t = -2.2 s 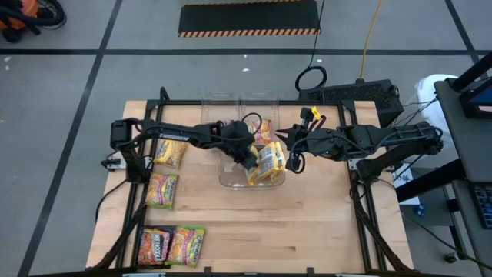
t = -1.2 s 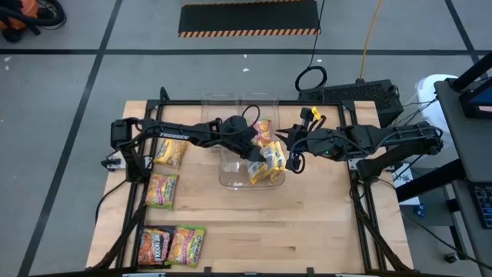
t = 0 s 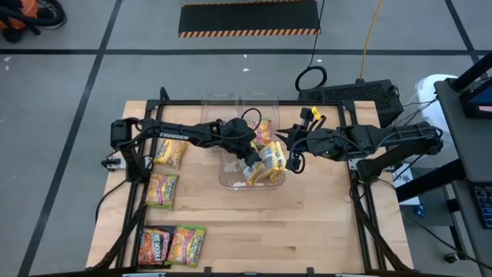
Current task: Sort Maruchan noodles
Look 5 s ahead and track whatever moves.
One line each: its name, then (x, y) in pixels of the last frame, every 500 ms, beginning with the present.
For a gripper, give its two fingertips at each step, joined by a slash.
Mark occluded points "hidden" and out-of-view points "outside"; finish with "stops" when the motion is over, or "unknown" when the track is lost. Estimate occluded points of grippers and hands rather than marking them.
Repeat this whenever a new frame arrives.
robot's left gripper: (260, 158)/(261, 159) (260, 158)/(261, 159) (261, 157)/(263, 158) (256, 152)/(257, 154) (217, 140)/(219, 142) (182, 138)/(184, 141) (165, 145)/(167, 148) (156, 146)/(158, 149) (153, 149)/(154, 152) stops
robot's right gripper: (276, 134)/(277, 132) (276, 134)/(277, 132) (276, 134)/(277, 132) (275, 134)/(276, 132) (260, 137)/(261, 134) (228, 138)/(229, 135) (197, 167)/(196, 164) (182, 194)/(182, 192) (196, 214)/(196, 212) (198, 219)/(199, 217) (203, 236)/(204, 232)

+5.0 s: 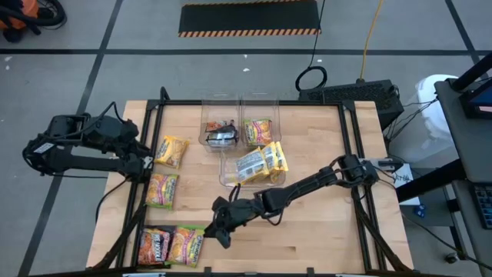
robot's right gripper: (203, 236)/(204, 232) (206, 243)/(207, 238) (204, 234)/(206, 230) (206, 236)/(206, 231) (210, 238)/(208, 233) (209, 235)/(207, 231) (204, 229)/(202, 225) stops

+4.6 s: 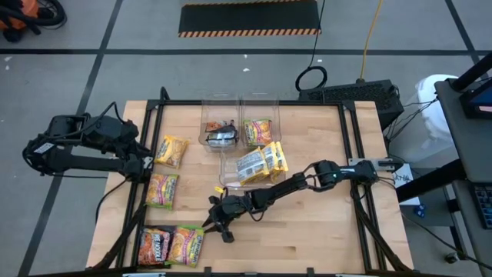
robot's right gripper: (203, 232)/(202, 227) (202, 230)/(201, 226) (204, 233)/(203, 229) (204, 235)/(203, 231) (205, 235)/(204, 231) (206, 233)/(206, 229) (211, 237)/(211, 232) (210, 240)/(209, 236) (207, 240)/(207, 235) (207, 238)/(207, 236) (206, 235)/(206, 235)

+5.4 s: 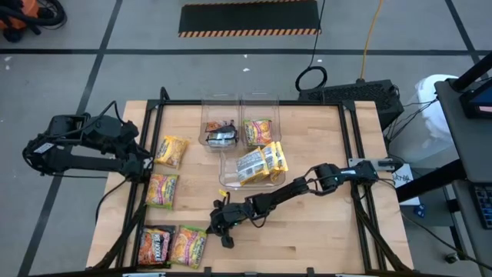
green and pink noodle packet: (188, 246) (188, 242) (191, 235) (198, 221) (203, 208) (206, 195) (213, 181) (220, 162) (231, 135) (242, 114) (252, 100)
robot's right gripper: (206, 233)/(206, 233) (201, 228)/(201, 228) (202, 224)/(202, 224) (201, 219)/(201, 219) (209, 204)/(209, 204) (211, 190)/(211, 190) (217, 172)/(217, 172) (226, 150)/(226, 150) (236, 127)/(236, 127) (246, 103)/(246, 103) (256, 85)/(256, 85)

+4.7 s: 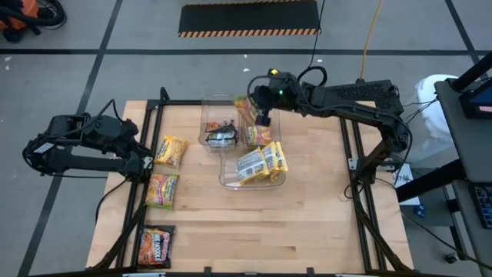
green and pink noodle packet: (247, 110) (256, 93) (254, 95) (252, 99) (249, 103) (250, 102) (252, 99) (252, 99) (253, 105) stops
robot's right gripper: (250, 95)/(250, 95) (259, 81)/(259, 81) (255, 82)/(255, 82) (247, 88)/(247, 88) (246, 89)/(246, 89) (251, 85)/(251, 85) (253, 79)/(253, 79) (252, 80)/(252, 80) (255, 85)/(255, 85) (253, 90)/(253, 90) (258, 85)/(258, 85)

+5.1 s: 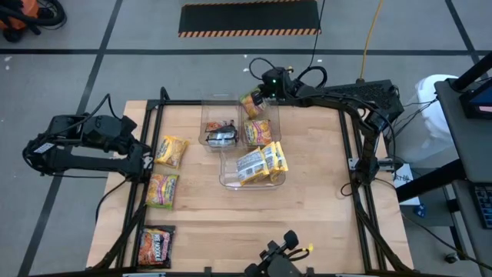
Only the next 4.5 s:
robot's left gripper: (150, 148)/(152, 150) (150, 148)/(152, 150) (150, 148)/(152, 150) (150, 148)/(152, 150) (150, 149)/(152, 151) (148, 168)/(149, 169) (152, 184)/(154, 185) (168, 207)/(169, 210) (169, 222)/(169, 225) (171, 223)/(171, 227)
robot's right gripper: (258, 86)/(258, 86) (261, 94)/(261, 94) (259, 92)/(259, 92) (256, 93)/(258, 92) (245, 96)/(247, 93) (246, 106)/(247, 101) (265, 111)/(265, 105) (267, 116)/(268, 111) stops

